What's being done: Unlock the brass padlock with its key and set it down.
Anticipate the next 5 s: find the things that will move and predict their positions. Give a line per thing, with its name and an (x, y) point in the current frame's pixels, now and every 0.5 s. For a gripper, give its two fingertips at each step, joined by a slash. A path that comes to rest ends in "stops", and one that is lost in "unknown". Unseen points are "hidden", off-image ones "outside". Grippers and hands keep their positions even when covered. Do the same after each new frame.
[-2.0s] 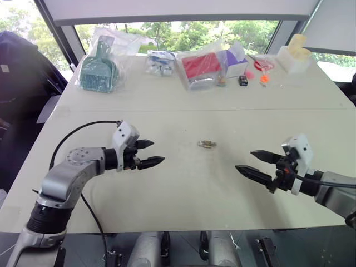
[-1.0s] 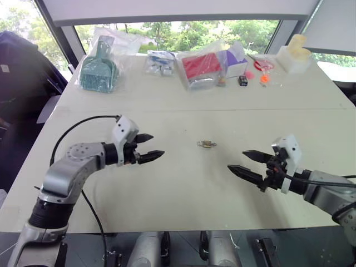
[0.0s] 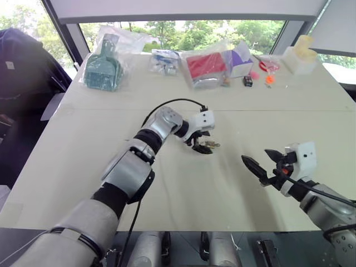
brass padlock: (209, 145) (210, 146) (212, 125) (220, 114) (222, 113) (222, 112) (222, 112) (220, 111) (220, 107) (224, 106) (227, 107)
small silver key: (217, 145) (219, 146) (221, 124) (229, 111) (231, 111) (231, 110) (231, 109) (230, 109) (230, 106) (236, 104) (240, 105)
left gripper: (211, 135)/(213, 153) (212, 142)/(214, 149) (214, 121)/(215, 131) (221, 110)/(225, 120) (224, 108)/(228, 119) (225, 107)/(229, 118) (223, 107)/(227, 118) (222, 106)/(224, 116) (223, 102)/(224, 112) (228, 100)/(228, 112) (231, 101)/(230, 114)
right gripper: (241, 155)/(264, 150) (241, 154)/(265, 148) (230, 115)/(233, 119) (226, 99)/(230, 109) (226, 106)/(229, 111) (228, 105)/(229, 110) (231, 106)/(232, 110) (229, 104)/(230, 109) (227, 103)/(228, 108) (226, 106)/(229, 112) (224, 107)/(228, 114)

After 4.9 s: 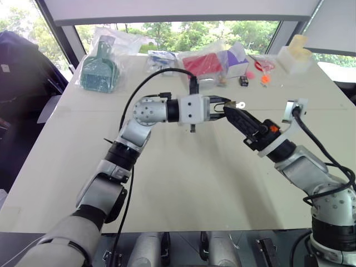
brass padlock: (227, 106) (226, 109) (226, 111) (225, 107) (222, 111) (222, 111) (222, 111) (222, 112) stops
small silver key: (240, 105) (239, 107) (238, 108) (238, 105) (235, 108) (235, 109) (235, 109) (235, 109) (235, 110) (232, 110) (232, 112)
left gripper: (231, 101)/(230, 113) (230, 103)/(229, 115) (218, 90)/(222, 122) (211, 87)/(220, 116) (213, 81)/(219, 109) (209, 79)/(218, 107) (205, 80)/(216, 107) (203, 81)/(214, 107) (201, 83)/(213, 110) (206, 87)/(216, 114) (192, 104)/(200, 128)

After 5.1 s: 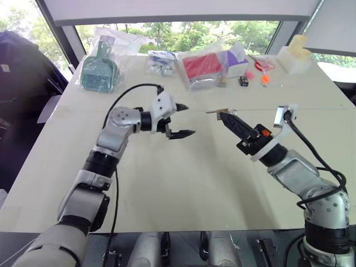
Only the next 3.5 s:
left gripper: (189, 108)/(196, 131) (196, 79)/(209, 102) (201, 85)/(212, 110) (202, 92)/(214, 117) (207, 88)/(217, 113) (202, 93)/(212, 118) (204, 95)/(213, 119) (207, 92)/(215, 117)

